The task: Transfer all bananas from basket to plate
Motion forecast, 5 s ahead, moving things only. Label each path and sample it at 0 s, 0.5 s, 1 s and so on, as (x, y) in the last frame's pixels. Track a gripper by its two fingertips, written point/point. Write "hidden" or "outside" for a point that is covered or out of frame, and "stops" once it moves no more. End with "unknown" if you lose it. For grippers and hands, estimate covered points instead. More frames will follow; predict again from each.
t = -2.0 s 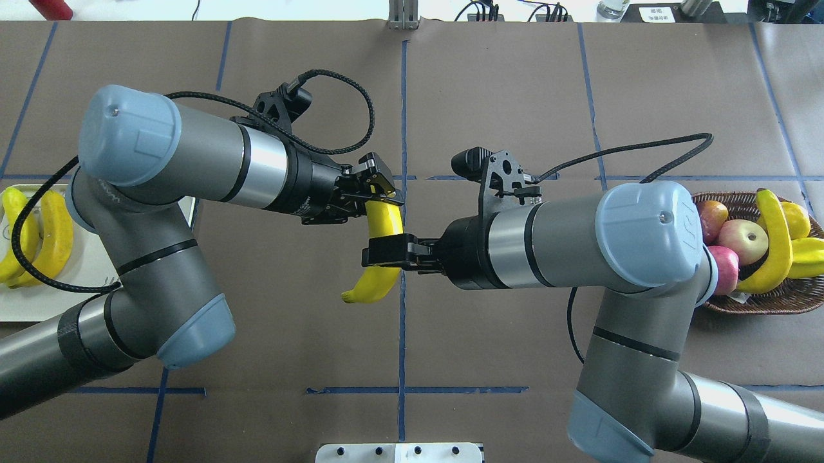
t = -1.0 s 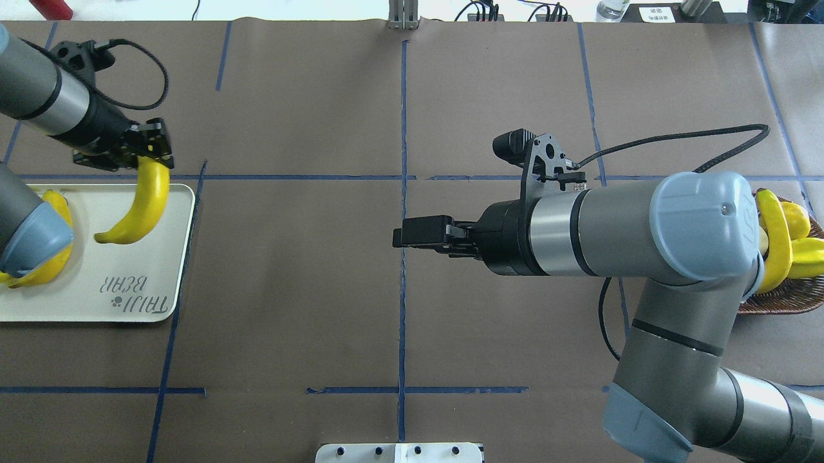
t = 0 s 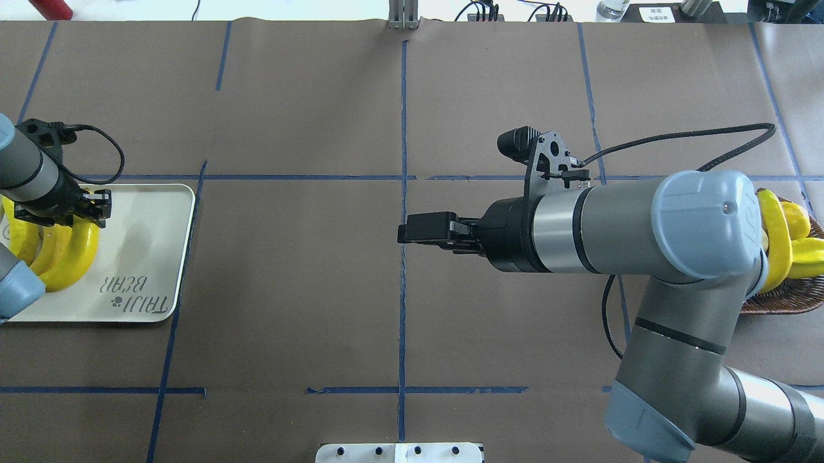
robot's left gripper: (79, 226)/(99, 223) (79, 233)/(117, 230) (87, 216)/(142, 211) (159, 193)/(214, 180) (207, 209)/(261, 193) stops
robot's right gripper: (402, 234)/(453, 244) (403, 233)/(453, 243) (455, 222)/(503, 233) (597, 219)/(642, 225) (728, 226)/(774, 233) (787, 242)/outside (797, 261)/outside (785, 260)/outside (765, 264)/(806, 285) (764, 262)/(806, 283) (766, 267)/(788, 277)

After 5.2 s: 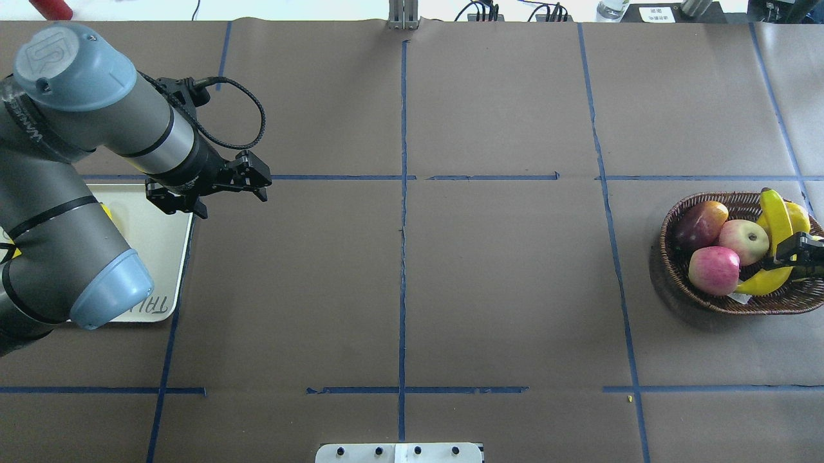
yellow banana: (776, 244) (788, 226) (807, 214) (716, 170) (558, 168) (469, 198) (426, 224) (406, 239) (393, 250) (391, 254) (389, 257)
robot's left gripper: (208, 213)/(262, 198) (209, 213)/(263, 198) (209, 213)/(264, 197) (222, 208)/(275, 192) (258, 193)/(306, 169) (269, 190)/(316, 163) (300, 198)/(343, 175) (326, 203)/(370, 181) (354, 220)/(400, 200) (363, 221)/(405, 203) (380, 218)/(397, 211)
robot's right gripper: (766, 265)/(784, 274) (777, 246)/(795, 256) (802, 217)/(819, 227) (692, 180)/(708, 187) (549, 193)/(569, 198) (451, 225)/(476, 231) (415, 255)/(441, 259) (394, 269)/(420, 272) (384, 275)/(411, 279) stops

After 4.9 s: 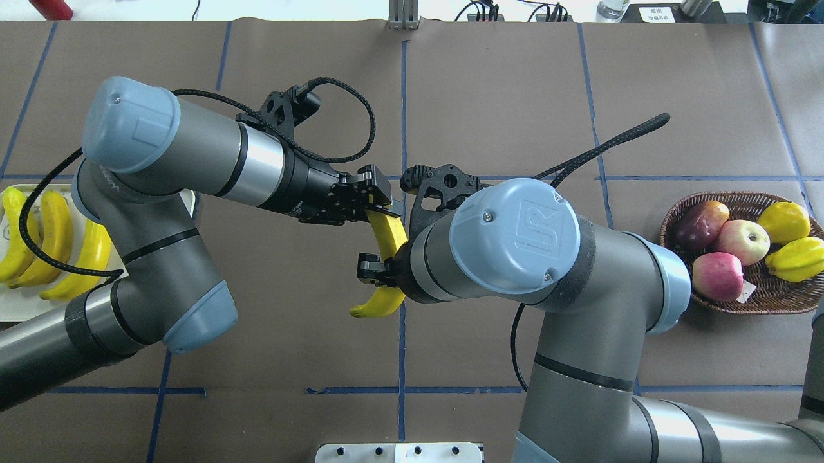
yellow banana: (389, 257) (387, 253) (359, 213) (271, 202) (174, 226) (119, 247) (128, 248) (136, 246) stops
robot's left gripper: (380, 218)/(398, 211) (378, 215)/(395, 207) (345, 177)/(362, 168) (262, 161)/(278, 151) (146, 190)/(163, 183) (108, 213)/(127, 208) (116, 224)/(142, 217) (107, 217)/(156, 205) (42, 166)/(94, 158) outside outside
robot's right gripper: (381, 279)/(409, 282) (359, 275)/(420, 281) (367, 275)/(430, 281) (400, 236)/(464, 247) (478, 191)/(541, 193) (512, 183)/(575, 180) (515, 183)/(577, 180) (533, 178)/(595, 173) (600, 165)/(658, 153) (711, 150)/(763, 136) outside

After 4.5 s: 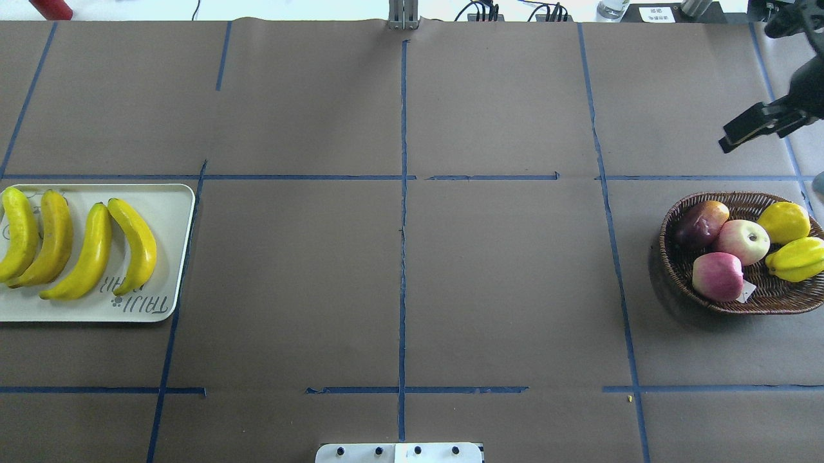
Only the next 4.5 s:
robot's right gripper: (717, 150)/(769, 136) outside outside outside outside outside outside outside stops

